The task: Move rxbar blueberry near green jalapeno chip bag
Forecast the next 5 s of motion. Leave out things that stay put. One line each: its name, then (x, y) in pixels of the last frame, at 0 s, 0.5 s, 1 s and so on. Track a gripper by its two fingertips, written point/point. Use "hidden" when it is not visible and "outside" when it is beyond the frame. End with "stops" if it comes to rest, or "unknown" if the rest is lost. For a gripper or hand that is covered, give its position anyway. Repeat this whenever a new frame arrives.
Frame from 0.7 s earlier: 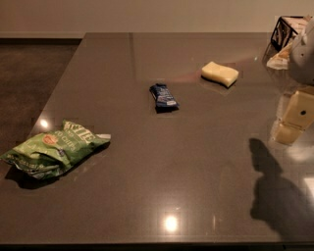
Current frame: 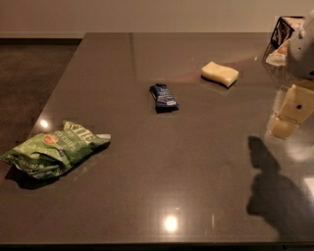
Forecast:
blue rxbar snack bar: (164, 97) (164, 97) (164, 97) (164, 97) (164, 97) (164, 97) (164, 97) (164, 97) (162, 96) (162, 92) (161, 84)
robot gripper: (273, 137)/(292, 107) (237, 124)/(264, 94) (201, 111)/(235, 80) (183, 109)/(221, 81) (166, 107)/(206, 82) (150, 107)/(194, 84) (144, 108)/(187, 88) (146, 108)/(179, 92) (151, 103)/(170, 92) (156, 97)/(166, 89) (155, 89)/(165, 81)

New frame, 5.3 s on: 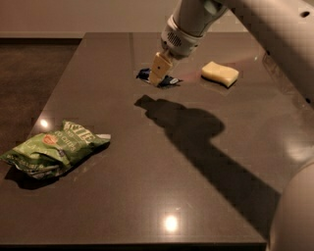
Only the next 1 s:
blue rxbar snack bar: (158, 78) (142, 86) (126, 99)
robot gripper: (153, 84)/(162, 75) (138, 92)/(146, 82) (122, 106)/(130, 96)

